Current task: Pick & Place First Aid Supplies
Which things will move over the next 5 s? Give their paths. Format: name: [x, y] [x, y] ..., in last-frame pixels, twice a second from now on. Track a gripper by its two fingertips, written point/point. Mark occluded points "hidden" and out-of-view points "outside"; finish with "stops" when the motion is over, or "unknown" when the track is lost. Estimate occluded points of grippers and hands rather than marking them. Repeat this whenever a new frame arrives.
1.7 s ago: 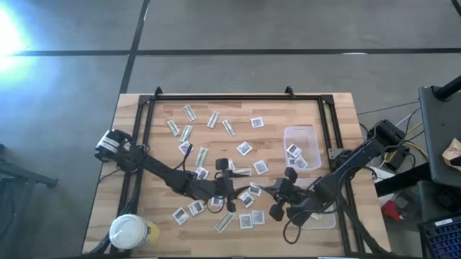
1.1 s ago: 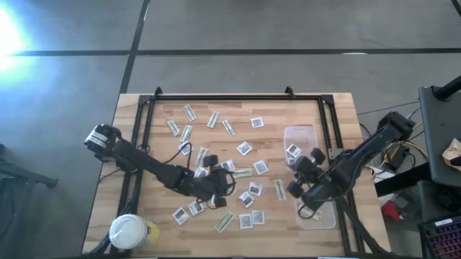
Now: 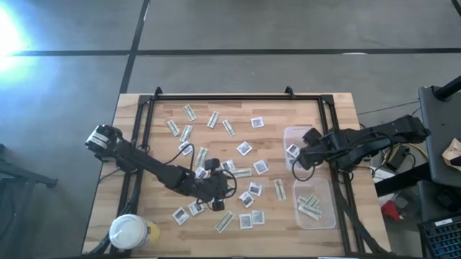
robot's left gripper: [233, 179]/[235, 187] [233, 179]/[235, 187] [233, 178]/[235, 187] [233, 178]/[235, 187] [233, 180]/[234, 189] [231, 200]/[231, 209] [220, 216]/[222, 224] [215, 225]/[219, 231] [215, 224]/[219, 231] [214, 221]/[218, 228] [213, 220]/[216, 227]
robot's right gripper: [312, 148]/[312, 148] [301, 155]/[301, 155] [301, 157]/[301, 157] [301, 158]/[303, 156] [294, 160]/[297, 156] [293, 168]/[295, 165] [295, 176]/[297, 173] stops

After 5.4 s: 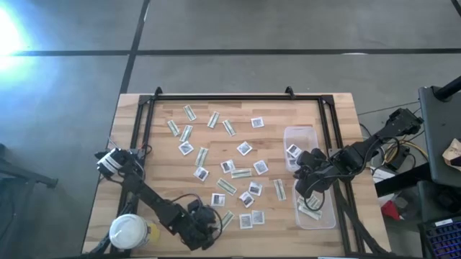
wrapped adhesive bandage: [225, 222] [222, 219] [219, 216] stops
robot's left gripper: [213, 219]/[216, 226] [213, 212]/[216, 220] [207, 210]/[210, 217] [208, 214]/[210, 222] [207, 217]/[209, 225] [204, 222]/[205, 231] [208, 225]/[207, 234] [208, 220]/[206, 229] [210, 223]/[208, 232] [209, 216]/[207, 224] [209, 213]/[206, 221]

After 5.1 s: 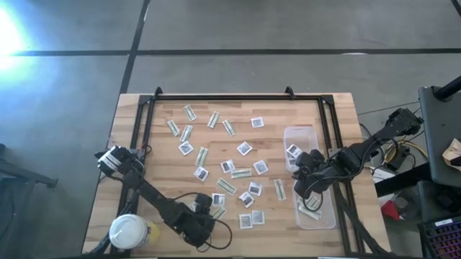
robot's left gripper: [209, 213]/[206, 221] [207, 217]/[206, 220] [208, 218]/[208, 218] [214, 222]/[214, 222] [214, 222]/[214, 223] [211, 218]/[211, 225] [213, 218]/[214, 228] [220, 224]/[220, 234] [223, 226]/[223, 235] [221, 218]/[221, 227] [219, 218]/[220, 227]
robot's right gripper: [293, 177]/[294, 174] [291, 178]/[292, 176] [291, 179]/[292, 176] [292, 191]/[292, 189] [295, 200]/[295, 198] [293, 210]/[293, 208] [291, 216]/[291, 213] stops

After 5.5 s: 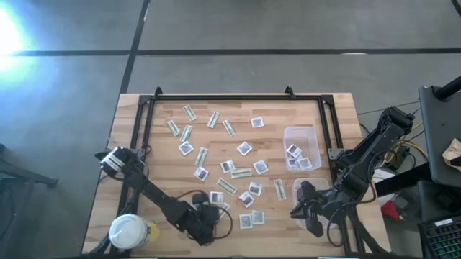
wrapped adhesive bandage: [220, 213] [218, 212] [219, 213] [223, 217] [223, 217] [227, 220] [232, 223] [237, 226] [241, 229] [241, 233] [245, 234]
robot's left gripper: [214, 213]/[215, 221] [213, 214]/[214, 218] [215, 217]/[215, 218] [220, 221]/[220, 221] [220, 221]/[220, 221] [224, 225]/[224, 225] [228, 227]/[228, 227] [232, 232]/[232, 232] [236, 236]/[236, 236] [235, 240]/[235, 240] [237, 241]/[237, 241]
robot's right gripper: [291, 216]/[291, 214] [291, 217]/[291, 214] [291, 217]/[291, 214] [291, 216]/[291, 214] [291, 217]/[291, 214] [291, 217]/[291, 214] [289, 220]/[289, 218] [291, 228]/[291, 226] stops

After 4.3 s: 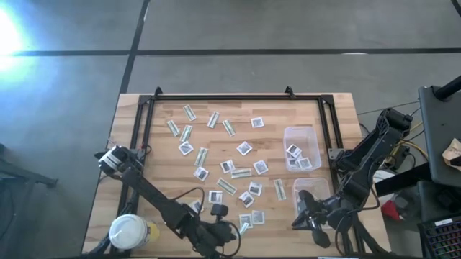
wrapped adhesive bandage: [241, 232] [241, 234] [251, 235] [258, 234] [265, 233] [267, 234] [270, 229] [270, 229] [274, 214] [280, 196] [282, 180]
robot's left gripper: [235, 238]/[235, 238] [235, 241]/[235, 241] [244, 240]/[244, 240] [252, 238]/[252, 238] [258, 239]/[258, 239] [260, 239]/[260, 239] [262, 234]/[262, 234] [262, 234]/[262, 234] [264, 231]/[264, 231] [273, 203]/[273, 203] [276, 182]/[276, 182]
robot's right gripper: [293, 229]/[293, 226] [293, 229]/[293, 226] [293, 229]/[293, 226] [296, 228]/[295, 225] [299, 226]/[298, 224] [299, 226]/[298, 224] [298, 225]/[297, 222] [298, 225]/[297, 222] [298, 225]/[297, 222] [302, 223]/[301, 220] [303, 179]/[303, 176]

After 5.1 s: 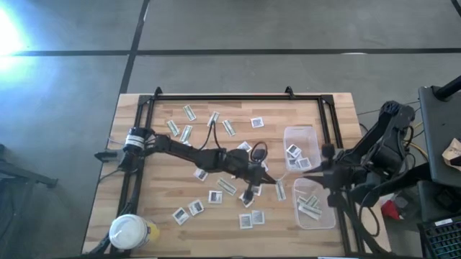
wrapped adhesive bandage: [282, 177] [281, 187] [281, 193] [281, 193] [280, 195] [280, 196] [280, 197] [281, 197] [284, 197] [285, 197] [284, 192]
robot's left gripper: [275, 184]/[275, 184] [274, 193]/[274, 193] [273, 198]/[273, 198] [272, 200]/[272, 200] [272, 201]/[272, 201] [271, 201]/[271, 201] [271, 201]/[271, 201] [271, 201]/[271, 201] [272, 197]/[270, 201] [276, 187]/[273, 197] [274, 188]/[272, 198]
robot's right gripper: [304, 176]/[304, 173] [304, 175]/[304, 173] [303, 180]/[303, 174] [299, 190]/[298, 180] [291, 197]/[290, 188] [286, 196]/[285, 188] [286, 196]/[285, 194] [287, 198]/[287, 198] [289, 200]/[289, 200] [291, 196]/[291, 196] [287, 192]/[287, 192]

